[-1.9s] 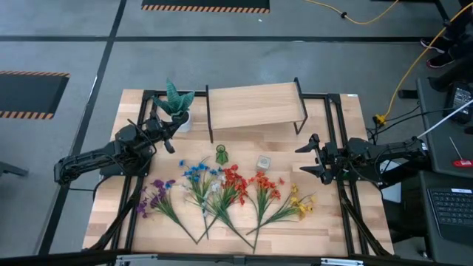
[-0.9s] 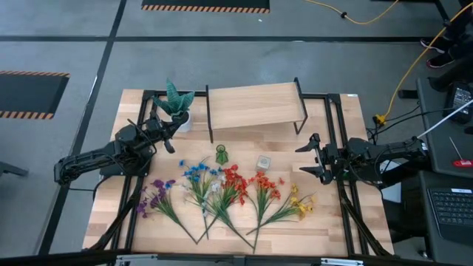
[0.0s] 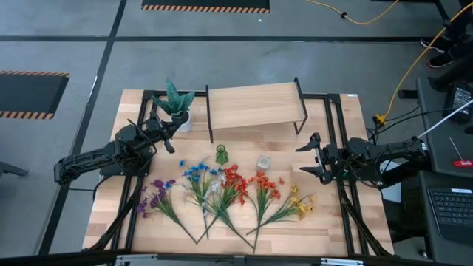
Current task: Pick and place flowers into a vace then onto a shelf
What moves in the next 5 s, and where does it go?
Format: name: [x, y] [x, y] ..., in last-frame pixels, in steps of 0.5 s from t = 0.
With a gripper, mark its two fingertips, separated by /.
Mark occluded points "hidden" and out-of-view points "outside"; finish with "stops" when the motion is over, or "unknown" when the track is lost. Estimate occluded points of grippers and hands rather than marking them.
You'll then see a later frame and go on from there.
robot's left gripper: [183, 122]/[183, 122] [183, 122]/[183, 122] [183, 122]/[183, 122] [185, 129]/[185, 129] [184, 137]/[184, 137] [191, 141]/[191, 141] [196, 146]/[196, 146] [196, 150]/[196, 150] stops
robot's right gripper: [300, 168]/[296, 151] [297, 159]/[296, 143] [296, 157]/[297, 141] [297, 157]/[297, 140] [297, 157]/[297, 140] [297, 157]/[297, 140] [297, 156]/[297, 140] [297, 151]/[297, 139] [293, 147]/[294, 140] [284, 145]/[285, 139] [273, 163]/[273, 161]

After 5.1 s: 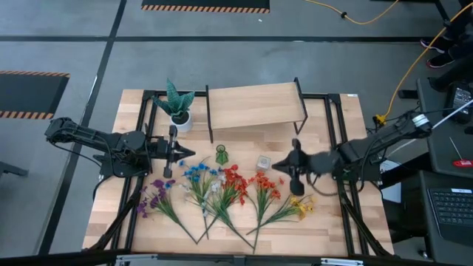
robot's left gripper: [196, 154]/[196, 154] [195, 156]/[195, 157] [196, 156]/[195, 157] [196, 156]/[195, 157] [196, 156]/[195, 157] [196, 156]/[195, 156] [196, 149]/[196, 150] [195, 140]/[195, 141] stops
robot's right gripper: [272, 169]/[272, 168] [259, 184]/[259, 183] [248, 190]/[248, 190] [250, 193]/[250, 193] [248, 206]/[248, 206] [239, 220]/[239, 215] [235, 220]/[236, 211] [233, 223]/[234, 215] [229, 217]/[231, 209] stops

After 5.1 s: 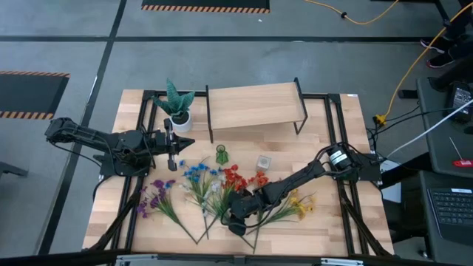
white flower bunch: [220, 206] [214, 206] [209, 205] [204, 201] [206, 186] [224, 163] [244, 149] [253, 139] [252, 136] [249, 137] [246, 137]
robot's right gripper: [228, 220]/[231, 212] [227, 218]/[229, 214] [230, 216]/[230, 216] [223, 205]/[223, 205] [225, 192]/[225, 192] [240, 173]/[240, 173] [256, 158]/[256, 158] [260, 146]/[260, 146] [258, 144]/[258, 144] [256, 145]/[256, 145] [254, 144]/[254, 144]

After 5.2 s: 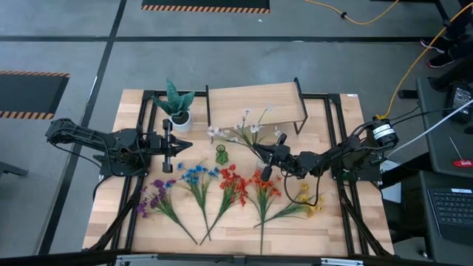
white flower bunch: [245, 137] [248, 142] [252, 141] [258, 149] [263, 159] [257, 161] [250, 163] [245, 160] stops
robot's right gripper: [253, 145]/[253, 145] [256, 149]/[256, 148] [260, 149]/[260, 149] [260, 157]/[262, 154] [262, 162]/[265, 155] [267, 168]/[269, 161] [268, 175]/[271, 168] [271, 172]/[273, 165] [269, 166]/[272, 158] [267, 178]/[269, 170] [270, 183]/[271, 175]

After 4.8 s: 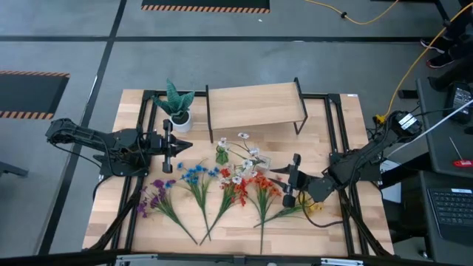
robot's left gripper: [193, 144]/[193, 145] [193, 145]/[193, 146] [193, 147]/[193, 147] [202, 153]/[202, 153] [204, 158]/[204, 158] [200, 170]/[200, 170] [206, 194]/[206, 194] [210, 211]/[209, 212] [209, 211]/[209, 211] [209, 209]/[209, 211] [212, 204]/[212, 211]

